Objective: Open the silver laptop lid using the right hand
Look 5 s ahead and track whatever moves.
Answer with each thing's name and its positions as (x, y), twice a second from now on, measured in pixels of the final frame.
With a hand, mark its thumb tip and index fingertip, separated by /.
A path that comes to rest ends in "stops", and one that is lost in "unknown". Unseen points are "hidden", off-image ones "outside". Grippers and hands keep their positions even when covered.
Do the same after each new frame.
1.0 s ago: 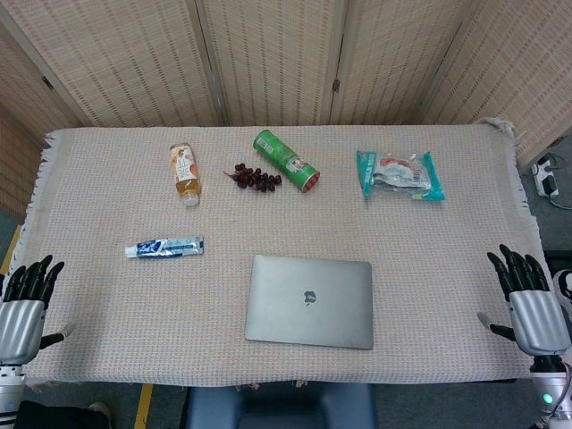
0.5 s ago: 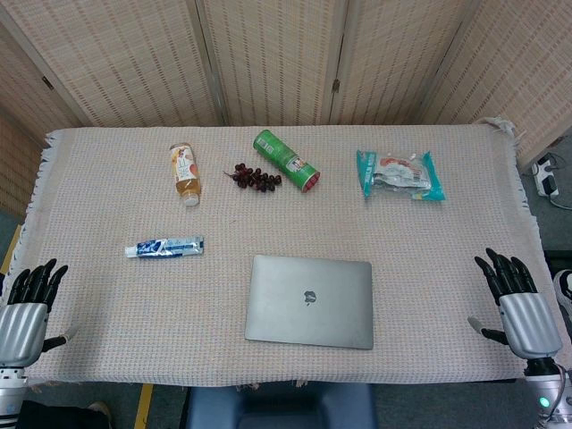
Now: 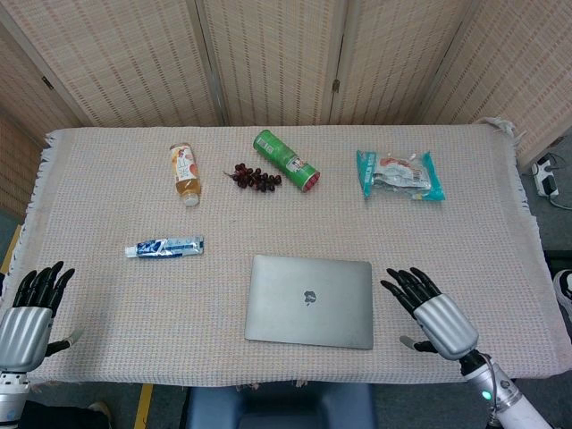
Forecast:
silver laptop: (309, 301) (309, 301) (309, 301) (309, 300) (309, 294) (308, 285) (308, 275) (308, 270) (307, 268) stops
left robot hand: (83, 329)/(74, 269) (84, 334)/(76, 273) (88, 332)/(79, 271) (88, 331)/(79, 270) (88, 330)/(79, 270) (102, 332)/(99, 272) (135, 341)/(148, 282) (179, 346)/(207, 297) (213, 337)/(248, 299) (231, 332)/(266, 298) (236, 333)/(270, 299)
right robot hand: (400, 338)/(381, 282) (336, 354)/(300, 307) (309, 349)/(271, 307) (305, 345)/(268, 306) (302, 339)/(267, 304) (300, 327)/(267, 297) (299, 312)/(268, 282) (298, 305)/(267, 272) (296, 302)/(265, 269) (296, 300)/(265, 268) (298, 299)/(269, 267)

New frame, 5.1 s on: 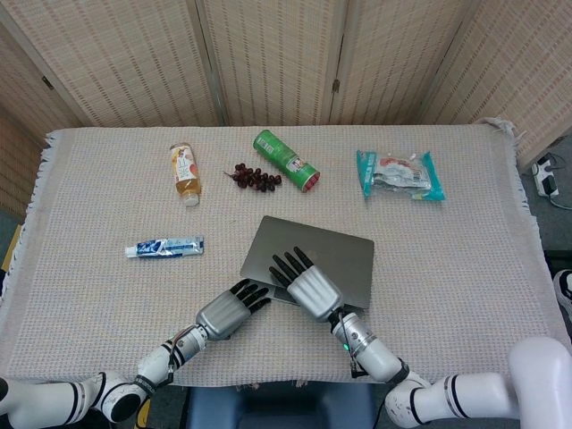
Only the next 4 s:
silver laptop: (309, 265) (309, 264) (309, 263) (310, 262) (313, 255) (314, 244) (316, 238) stops
left robot hand: (237, 333)/(271, 299) (238, 333)/(271, 300) (238, 334)/(272, 301) (238, 335)/(272, 302) (239, 336)/(272, 303) (238, 335)/(271, 302) (237, 333)/(271, 299) (197, 293)/(215, 256) (96, 286)/(93, 241)
right robot hand: (299, 298)/(270, 267) (299, 297)/(272, 265) (304, 284)/(281, 252) (319, 258)/(297, 223) (344, 219)/(328, 181) (357, 202)/(344, 163) (363, 196)/(350, 156) (408, 235)/(394, 192) (479, 290)/(475, 245)

